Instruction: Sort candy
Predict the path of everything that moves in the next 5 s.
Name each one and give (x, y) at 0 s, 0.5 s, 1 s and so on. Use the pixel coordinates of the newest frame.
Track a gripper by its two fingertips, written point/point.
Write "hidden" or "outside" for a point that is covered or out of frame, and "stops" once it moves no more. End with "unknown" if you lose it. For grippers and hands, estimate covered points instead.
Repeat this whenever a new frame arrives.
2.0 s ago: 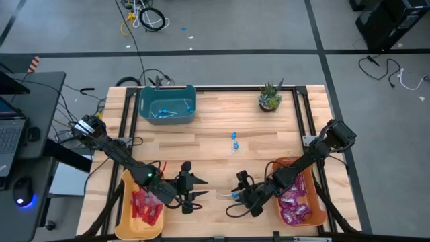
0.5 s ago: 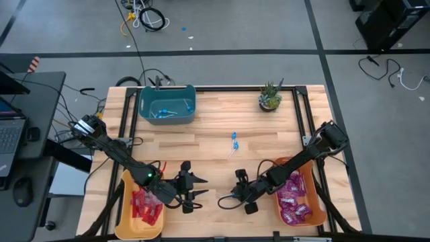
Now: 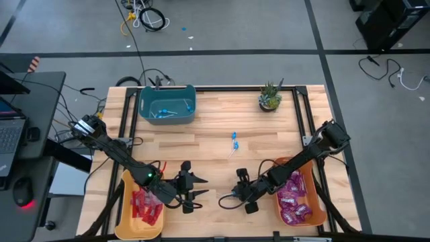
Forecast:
blue lollipop: (230, 195) (228, 184) (222, 180) (220, 178) (220, 177) (220, 177) (219, 172) (200, 143) (174, 112) hidden hidden
robot's left gripper: (208, 182)/(209, 191) (208, 184)/(208, 192) (212, 176)/(213, 184) (213, 174)/(214, 182) (214, 172)/(215, 179) (215, 177)/(215, 177) (214, 175)/(214, 175) (193, 143)/(193, 143) (165, 110)/(165, 110) (160, 104)/(160, 104) (159, 105)/(159, 105)
robot's right gripper: (234, 195)/(233, 192) (229, 186)/(229, 183) (222, 182)/(222, 178) (221, 180)/(221, 177) (222, 180)/(221, 177) (221, 180)/(221, 176) (226, 177)/(226, 167) (239, 165)/(240, 156) (238, 164)/(239, 155) stops

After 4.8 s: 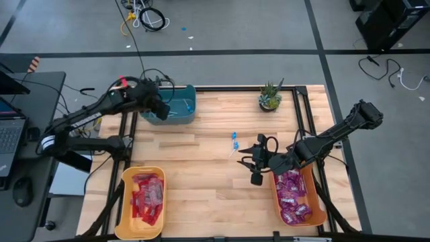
robot's left gripper: (161, 104)/(161, 104) (155, 107)/(155, 107) (153, 108)/(153, 108) (152, 107)/(154, 108) (150, 105)/(154, 107) (156, 106)/(160, 108) (180, 100)/(183, 103) (201, 109)/(203, 114) (204, 133)/(205, 140) (202, 146)/(203, 153) (200, 150)/(201, 157)
robot's right gripper: (237, 161)/(239, 153) (238, 161)/(239, 153) (238, 161)/(239, 153) (238, 161)/(239, 152) (236, 155)/(238, 147) (235, 146)/(238, 139) (235, 141)/(238, 133) (231, 142)/(235, 136) (233, 148)/(236, 143) (235, 151)/(238, 146) (236, 161)/(237, 154)

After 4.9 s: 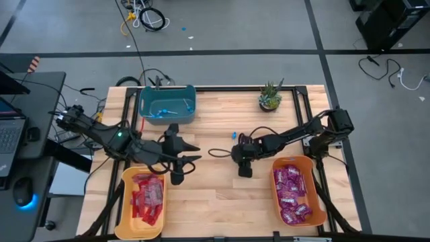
blue lollipop: hidden hidden hidden hidden (230, 151) (230, 151) (230, 159) (223, 174) (221, 178) stops
robot's left gripper: (200, 149)/(201, 156) (200, 152)/(201, 159) (200, 152)/(202, 158) (200, 151)/(202, 157) (200, 152)/(201, 159) (199, 156)/(200, 162) (202, 160)/(203, 167) (206, 169)/(207, 176) (212, 178)/(212, 184) (215, 176)/(216, 186) (220, 175)/(221, 185)
robot's right gripper: (236, 163)/(237, 156) (235, 156)/(235, 149) (236, 156)/(238, 150) (232, 159)/(235, 154) (231, 161)/(235, 156) (234, 159)/(235, 157) (235, 159)/(235, 159) (225, 176)/(225, 176) (223, 179)/(223, 179) stops

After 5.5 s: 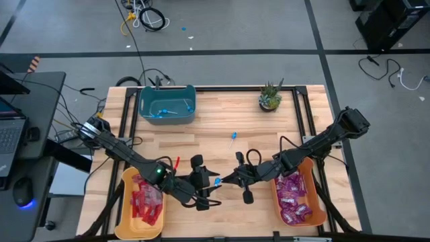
blue lollipop: (220, 180) (220, 181) (220, 179) (216, 176) (201, 159) (183, 132) hidden hidden hidden hidden hidden
robot's left gripper: (220, 175)/(221, 185) (220, 177)/(221, 182) (220, 177)/(221, 182) (216, 173)/(217, 177) (201, 156)/(203, 160) (184, 130)/(186, 134) (167, 111)/(170, 114) (155, 101)/(158, 103) (146, 96)/(149, 98) (147, 95)/(150, 97) (148, 103)/(151, 105)
robot's right gripper: (222, 182)/(222, 182) (222, 182)/(222, 181) (222, 184)/(222, 178) (229, 178)/(229, 172) (233, 174)/(233, 168) (233, 173)/(233, 167) (232, 170)/(232, 164) stops

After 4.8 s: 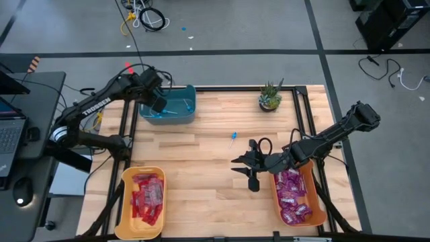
robot's left gripper: (150, 97)/(153, 99) (151, 104)/(154, 106) (151, 106)/(155, 108) (152, 105)/(156, 106) (152, 104)/(156, 107) (151, 104)/(157, 107) (156, 96)/(162, 100) (183, 107)/(187, 112) (199, 123)/(202, 129) (210, 133)/(214, 139) (217, 138)/(221, 144)
robot's right gripper: (232, 169)/(232, 163) (232, 169)/(232, 163) (232, 169)/(232, 163) (232, 169)/(232, 163) (232, 169)/(232, 163) (232, 169)/(232, 163) (232, 167)/(232, 161) (235, 167)/(236, 161) (247, 162)/(248, 157) (252, 165)/(253, 159) (254, 167)/(254, 161)

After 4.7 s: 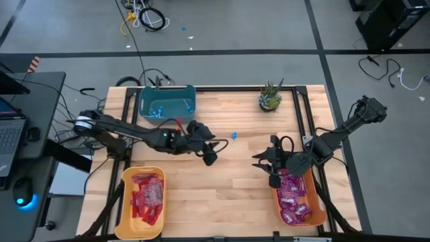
robot's left gripper: (216, 136)/(219, 142) (220, 140)/(224, 146) (223, 142)/(227, 147) (226, 137)/(230, 142) (228, 138)/(232, 142) (230, 138)/(233, 143) (228, 138)/(233, 144) (228, 139)/(233, 144) (227, 139)/(232, 144) (228, 140)/(228, 141) (232, 145)/(232, 145)

